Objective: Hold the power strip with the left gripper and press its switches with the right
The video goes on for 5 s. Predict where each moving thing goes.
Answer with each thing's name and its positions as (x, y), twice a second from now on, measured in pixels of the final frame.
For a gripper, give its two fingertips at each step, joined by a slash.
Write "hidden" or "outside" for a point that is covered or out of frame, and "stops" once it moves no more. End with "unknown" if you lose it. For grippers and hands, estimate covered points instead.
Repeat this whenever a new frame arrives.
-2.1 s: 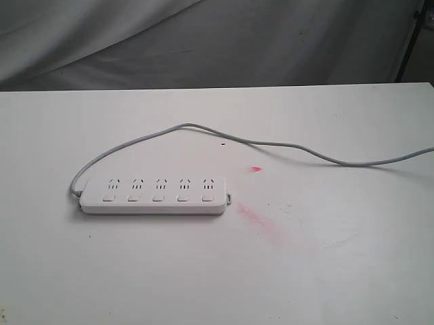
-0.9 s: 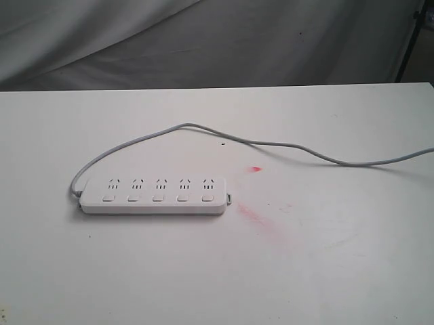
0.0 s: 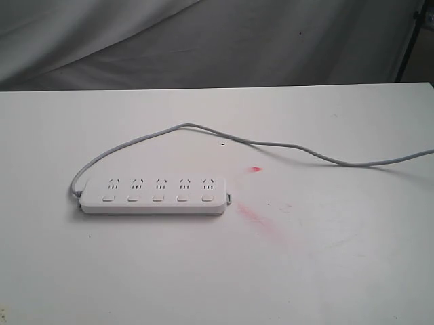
robot's left gripper: outside outside (30, 138)/(30, 138) (63, 165)/(63, 165) (63, 149)/(68, 176) (81, 148)/(84, 188) (89, 144)/(87, 184) (94, 155)/(91, 192) (99, 164)/(95, 200) (107, 168)/(103, 204) (106, 171)/(102, 203)

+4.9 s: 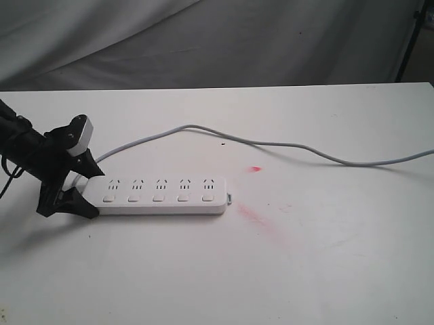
robot's right gripper: outside outside outside outside outside outside (299, 170)/(299, 170) (203, 115)/(203, 115) (166, 126)/(166, 126) (148, 143)/(148, 143) (139, 142)/(145, 135)

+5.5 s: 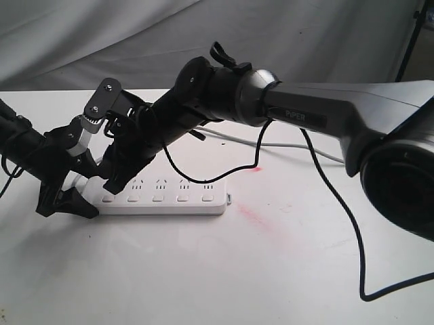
robot's right gripper: (138, 144)/(147, 131) (130, 151)/(139, 138) (132, 151)/(139, 136) (135, 158)/(142, 144) (139, 161)/(145, 145) (138, 163)/(143, 147) (140, 165)/(144, 149) (140, 166)/(145, 150) (142, 168)/(146, 152) (143, 169)/(146, 153) (143, 157)/(147, 140)

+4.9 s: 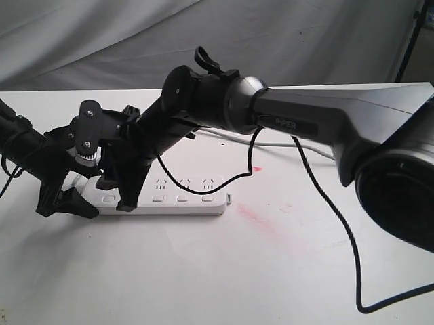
robot's right gripper: (137, 155)/(141, 138) (152, 159)/(155, 142) (163, 168)/(167, 152) (161, 161)/(166, 145) (162, 161)/(166, 146) (161, 164)/(166, 148) (161, 167)/(166, 152) (161, 169)/(165, 153) (163, 171)/(167, 155) (168, 174)/(171, 158) (167, 175)/(170, 159)

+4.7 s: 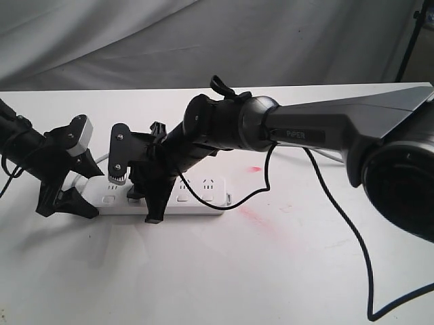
robot's right gripper: (168, 174)/(171, 157) (166, 177)/(169, 161) (167, 181)/(170, 165) (165, 180)/(169, 164) (161, 161)/(164, 144) (181, 167)/(184, 150) (182, 166)/(185, 149) (185, 171)/(188, 155) (184, 171)/(188, 154) (185, 179)/(189, 163) (192, 155)/(196, 137)

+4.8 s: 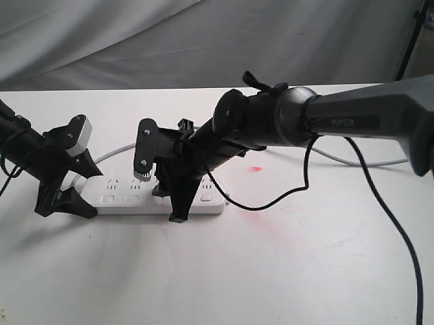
robot's right gripper: (186, 172)/(190, 155) (205, 159)/(210, 142) (206, 169)/(211, 153) (207, 173)/(212, 157) (206, 176)/(211, 160) (211, 181)/(215, 165) (209, 166)/(214, 149) (234, 166)/(239, 150) (230, 175)/(236, 158) stops

